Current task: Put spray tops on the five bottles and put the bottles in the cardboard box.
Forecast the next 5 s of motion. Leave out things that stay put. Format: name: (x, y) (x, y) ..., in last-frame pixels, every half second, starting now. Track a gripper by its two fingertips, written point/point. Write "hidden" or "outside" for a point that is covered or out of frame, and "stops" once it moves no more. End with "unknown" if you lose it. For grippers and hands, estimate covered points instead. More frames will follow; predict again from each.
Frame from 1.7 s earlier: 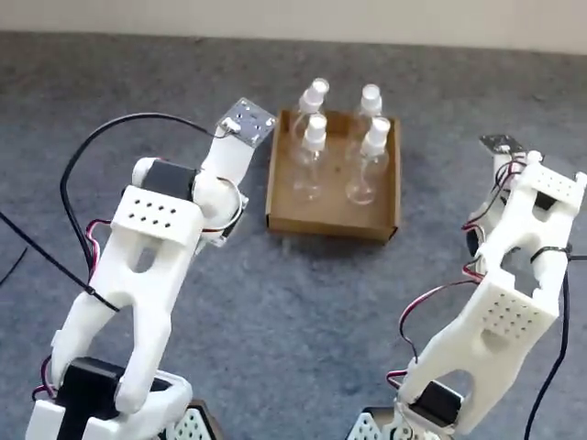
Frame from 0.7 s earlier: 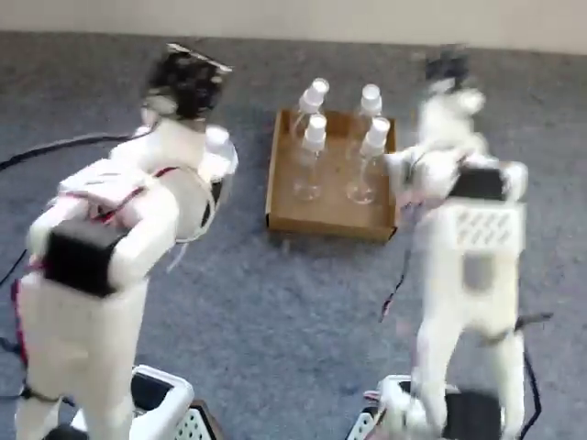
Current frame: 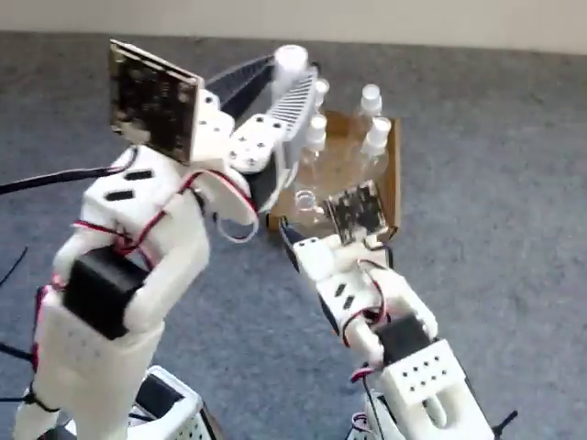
white spray top: (287, 78) (310, 109) (319, 149) (312, 185) (320, 183) (338, 167) (340, 126) (275, 119) (285, 119) (311, 124) (313, 151)
clear plastic bottle: (310, 223) (317, 227) (322, 231) (320, 232) (323, 227) (337, 213) (338, 177) (277, 171) (284, 167) (306, 167) (308, 186)
left gripper: (274, 59)/(315, 66) (299, 92)/(335, 101) (309, 135)/(340, 145) (288, 159)/(320, 170) (249, 146)/(291, 160) (201, 156)/(257, 166) (183, 194)/(242, 207) (211, 214)/(260, 232) (212, 215)/(262, 232) (202, 215)/(256, 229) (188, 214)/(242, 225)
right gripper: (283, 220)/(328, 205) (291, 225)/(335, 208) (295, 229)/(338, 210) (293, 228)/(336, 211) (296, 216)/(342, 203) (308, 200)/(358, 189) (308, 166)/(360, 158) (251, 169)/(298, 158) (260, 163)/(305, 153) (285, 154)/(328, 148) (288, 165)/(329, 160)

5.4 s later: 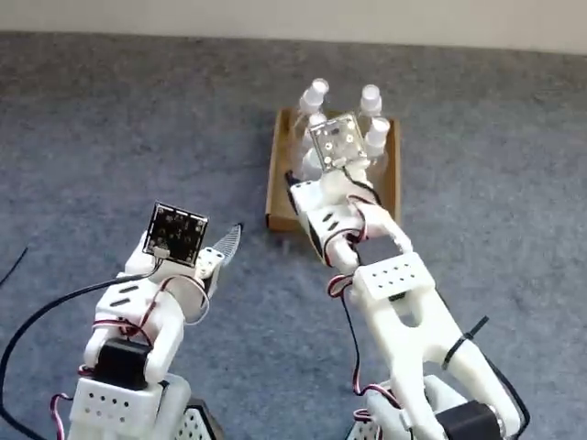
left gripper: (187, 214)/(241, 225) (187, 214)/(241, 225) (187, 214)/(241, 225) (187, 214)/(241, 225) (187, 214)/(241, 225) (187, 214)/(241, 225) (134, 230)/(194, 225) (142, 262)/(180, 262) (152, 288)/(168, 290) (154, 293)/(165, 296) (154, 293)/(165, 296)
right gripper: (289, 173)/(329, 168) (287, 180)/(328, 173) (291, 181)/(331, 175) (293, 180)/(342, 174) (299, 190)/(359, 178) (307, 168)/(371, 161) (349, 236)/(406, 227) (359, 274)/(399, 266) (373, 290)/(397, 286) (376, 304)/(393, 300) (376, 312)/(391, 308)

